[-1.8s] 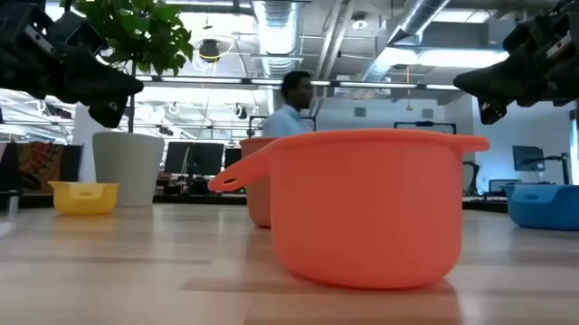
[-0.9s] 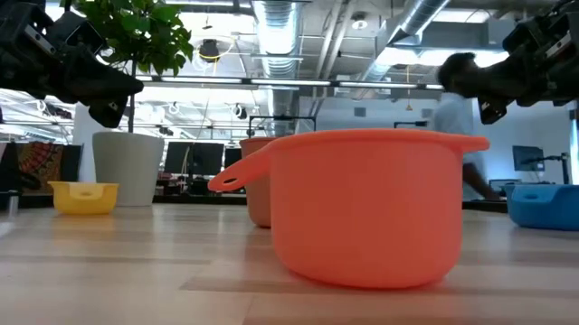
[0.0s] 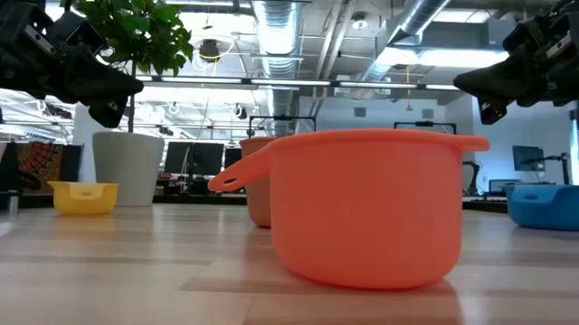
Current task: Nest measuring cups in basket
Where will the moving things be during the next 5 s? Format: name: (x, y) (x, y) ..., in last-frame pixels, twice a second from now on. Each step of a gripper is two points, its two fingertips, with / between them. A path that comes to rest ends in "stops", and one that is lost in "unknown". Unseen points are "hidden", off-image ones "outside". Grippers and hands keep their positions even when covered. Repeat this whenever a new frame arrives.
robot's left gripper: (141, 89)/(141, 89) (153, 85)/(153, 85) (153, 92)/(153, 92) (155, 108)/(155, 108) (155, 121)/(155, 121) (158, 122)/(158, 122) (158, 122)/(158, 122) (149, 118)/(149, 118) (156, 111)/(156, 111) (215, 88)/(214, 86) (227, 86)/(226, 80)
robot's right gripper: (457, 81)/(454, 84) (462, 78)/(459, 85) (462, 78)/(459, 84) (457, 79)/(455, 85) (445, 78)/(445, 84) (427, 110)/(428, 113) (425, 143)/(433, 148) (410, 118)/(414, 130) (437, 114)/(440, 127) (432, 106)/(439, 109) (429, 148)/(445, 148)

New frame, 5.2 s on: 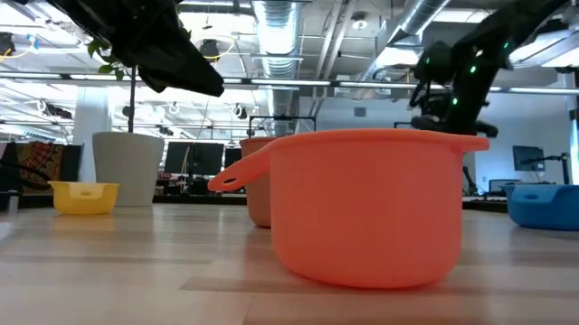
pink measuring cup: hidden hidden hidden hidden hidden (299, 30) (298, 26) (288, 32) (294, 23) (298, 19) (302, 26)
robot's left gripper: (224, 90)/(223, 85) (226, 99)/(225, 95) (226, 98)/(228, 96) (245, 75)/(253, 69) (271, 46)/(279, 32) (285, 40)/(295, 31) (289, 38)/(290, 38) (265, 35)/(265, 35) (267, 6)/(267, 6) outside (265, 11)/(265, 11)
robot's right gripper: (430, 167)/(444, 167) (422, 191)/(430, 188) (414, 186)/(414, 186) (368, 92)/(369, 92) (334, 33)/(334, 33) (313, 29)/(313, 30) (313, 17)/(315, 18) (332, 15)/(338, 13) outside (309, 6)/(310, 3) (319, 23)/(320, 23)

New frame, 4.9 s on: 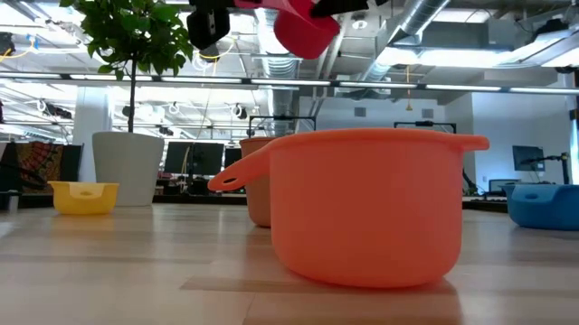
orange measuring cup: (356, 207) (356, 207) (356, 207) (356, 207) (356, 207) (356, 207) (355, 207) (354, 207) (374, 207) (394, 208) (394, 208)
pink measuring cup: (299, 24) (314, 34) (333, 36) (360, 38) (354, 16) (339, 25) (386, 62) (388, 74) (387, 135) (394, 193) (394, 193)
robot's left gripper: (263, 4)/(263, 4) (268, 15)/(268, 15) (291, 7)/outside (264, 18)/(266, 3) (245, 17)/(252, 17) (235, 35)/(239, 38) (217, 61)/(218, 66) (215, 64)/(216, 70) (214, 64)/(216, 69) (209, 66)/(211, 72) (207, 70)/(212, 75)
robot's right gripper: (315, 17)/(315, 17) (345, 32)/(345, 32) (354, 42)/(354, 42) (381, 50)/(382, 51) (401, 28)/(402, 30) (402, 18)/(403, 19) (480, 72)/(483, 74) (447, 67)/(451, 69) (440, 98)/(475, 114) (447, 43)/(481, 64) (395, 77)/(405, 83)

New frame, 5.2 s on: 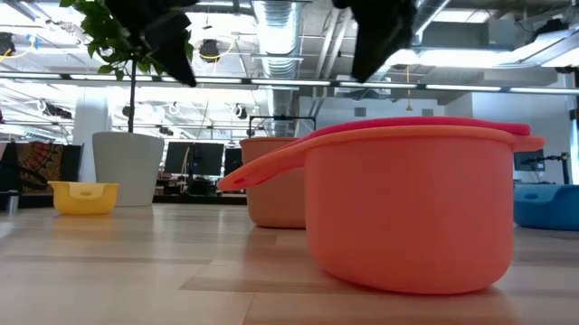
blue measuring cup: (546, 207) (546, 207) (546, 207) (543, 205) (534, 201) (525, 198) (461, 133) (396, 70) (377, 71) (375, 76) (375, 78)
robot's left gripper: (190, 80)/(197, 83) (114, 100)/(127, 103) (129, 110)/(143, 108) (160, 101)/(172, 96) (162, 101)/(174, 96) (169, 96)/(182, 89) (222, 82)/(234, 71) (289, 68)/(305, 51) (323, 39)/(334, 5) (324, 52)/(336, 23) (331, 31)/(332, 29)
robot's right gripper: (354, 77)/(359, 82) (367, 126)/(368, 126) (492, 133)/(490, 134) (522, 163)/(507, 162) (530, 191)/(510, 187) (513, 187)/(513, 187) (484, 133)/(484, 134) (399, 82)/(399, 82) (383, 86)/(383, 86) stops

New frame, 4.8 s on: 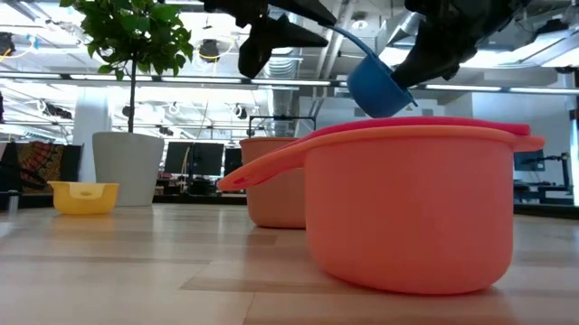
orange measuring cup: (394, 208) (394, 208) (394, 208) (394, 208) (394, 208) (394, 208) (394, 208) (394, 208) (394, 208) (394, 208) (411, 205)
pink measuring cup: (394, 193) (394, 193) (394, 193) (394, 193) (394, 193) (394, 193) (394, 193) (394, 193) (394, 193) (394, 193) (410, 190)
blue measuring cup: (375, 78) (373, 78) (376, 71) (381, 63) (376, 60) (370, 57) (383, 60) (402, 70) (346, 56) (372, 43) (408, 76)
robot's left gripper: (327, 45)/(333, 30) (330, 33)/(330, 33) (333, 30)/(333, 30) (340, 13)/(340, 13) (343, 1)/(343, 1) outside (336, 29)/(340, 9) (298, 35)/(303, 19) (255, 51)/(259, 43) (224, 76)/(230, 73) (223, 75)/(230, 72)
robot's right gripper: (388, 84)/(388, 85) (395, 85)/(395, 86) (397, 66)/(394, 57) (385, 43)/(383, 36) (381, 46)/(380, 44) (380, 46)/(380, 45) (391, 56)/(391, 56) (407, 54)/(407, 54) (358, 51)/(358, 51) (360, 44)/(360, 44) (395, 97)/(393, 99)

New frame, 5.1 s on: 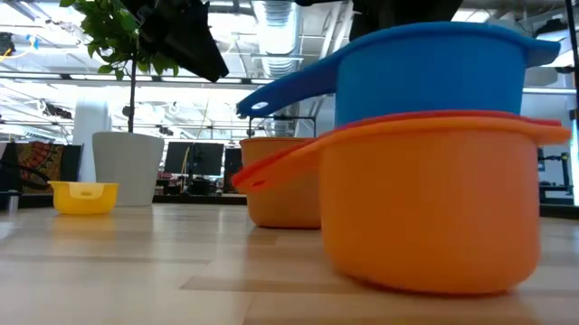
blue measuring cup: (414, 85) (412, 132) (413, 148) (414, 164) (414, 173) stops
robot's left gripper: (223, 75)/(229, 72) (223, 75)/(229, 72) (220, 77)/(227, 75) (193, 84)/(198, 84) (132, 137)/(142, 140) (77, 173)/(88, 177) (77, 177)/(84, 182) (89, 179)/(89, 180) (85, 179)/(89, 182) (84, 189)/(86, 191) (118, 175)/(117, 175)
robot's right gripper: (397, 95)/(394, 100) (398, 90)/(390, 104) (387, 51)/(376, 76) (412, 102)/(408, 105) (386, 125)/(389, 130) (385, 129)/(387, 134) (385, 129)/(386, 133) (384, 130)/(386, 134) (385, 130)/(386, 134) (386, 129)/(387, 134) (390, 125)/(389, 130)

